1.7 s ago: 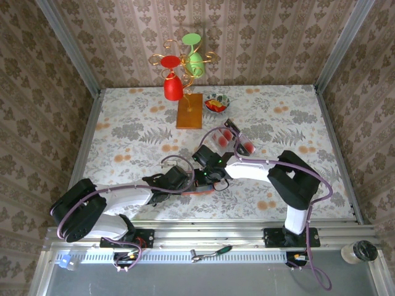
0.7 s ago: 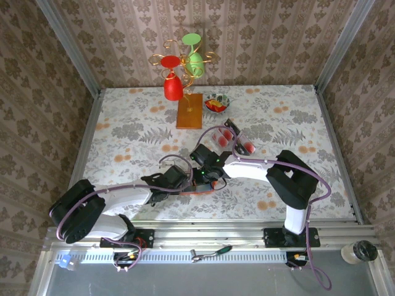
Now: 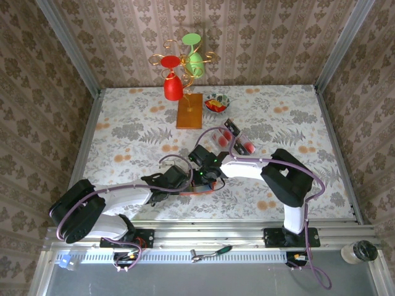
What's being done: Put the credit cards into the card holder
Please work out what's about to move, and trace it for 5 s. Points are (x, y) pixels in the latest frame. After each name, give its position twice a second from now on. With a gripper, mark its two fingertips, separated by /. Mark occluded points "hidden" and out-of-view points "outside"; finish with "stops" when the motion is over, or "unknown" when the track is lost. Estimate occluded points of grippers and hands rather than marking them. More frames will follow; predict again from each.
robot's left gripper: (165, 181)/(174, 182) (165, 181)/(174, 182) (166, 181)/(174, 181) (162, 180)/(171, 180) (158, 177)/(172, 177) (163, 174)/(184, 174) (171, 174)/(191, 174) (176, 172)/(195, 171) (176, 171)/(196, 170) (176, 172)/(195, 171) (179, 171)/(198, 170)
robot's right gripper: (193, 183)/(194, 183) (192, 183)/(192, 182) (190, 177)/(193, 177) (204, 174)/(215, 172) (212, 177)/(218, 176) (219, 178)/(219, 178) stops

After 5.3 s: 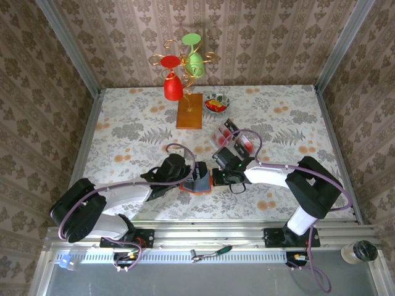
orange card holder: (196, 181) (203, 181) (206, 181) (206, 181) (204, 184) (202, 184) stops
robot's left gripper: (186, 168)/(204, 166) (195, 170)/(212, 168) (204, 167)/(221, 165) (209, 172)/(226, 171) (204, 176)/(222, 173) (196, 169)/(214, 165) (174, 155)/(191, 148) (167, 167)/(187, 165) (171, 175)/(192, 176) stops
robot's right gripper: (216, 179)/(216, 179) (217, 174)/(222, 174) (224, 168)/(231, 168) (233, 171)/(240, 172) (231, 173)/(237, 174) (222, 178)/(225, 179) (195, 178)/(198, 178) (204, 189)/(206, 189) (204, 190)/(206, 189) (204, 189)/(206, 189) (205, 183)/(207, 183)

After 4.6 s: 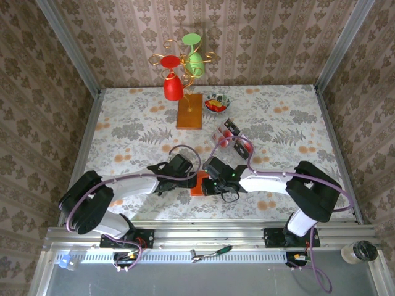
robot's right gripper: (205, 188)/(206, 188) (205, 183)/(207, 183) (205, 187)/(206, 187) (205, 187)/(206, 187) (212, 177)/(218, 177) (209, 180)/(216, 179) (207, 181)/(213, 180) (209, 181)/(213, 181) (210, 180)/(213, 179) (211, 180)/(212, 180) (207, 180)/(208, 180)

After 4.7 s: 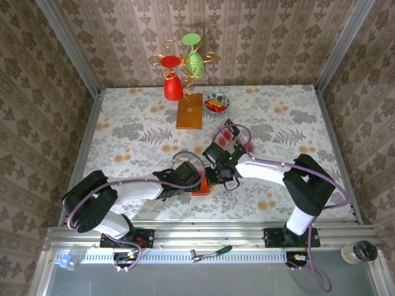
robot's right gripper: (211, 180)/(212, 180) (206, 181)/(206, 181) (205, 181)/(206, 181) (205, 182)/(205, 182) (204, 181)/(206, 181) (202, 174)/(210, 174) (206, 180)/(213, 180) stops

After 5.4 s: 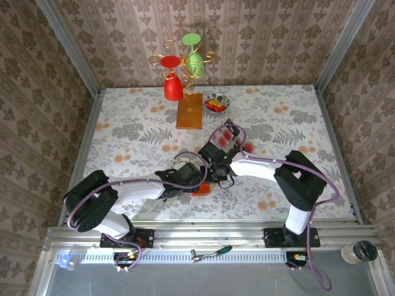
robot's left gripper: (173, 178)/(194, 180) (173, 178)/(194, 180) (173, 178)/(194, 181) (173, 178)/(194, 181) (169, 176)/(191, 178) (160, 163)/(182, 162) (134, 150)/(158, 150) (106, 141)/(130, 138) (118, 143)/(140, 143) stops
robot's right gripper: (205, 179)/(206, 179) (205, 180)/(205, 180) (205, 181)/(205, 181) (205, 182)/(205, 182) (202, 184)/(212, 182) (220, 173)/(239, 174) (262, 158)/(285, 163) (288, 145)/(311, 155) (279, 144)/(301, 150) (267, 141)/(288, 143) (266, 136)/(287, 138)

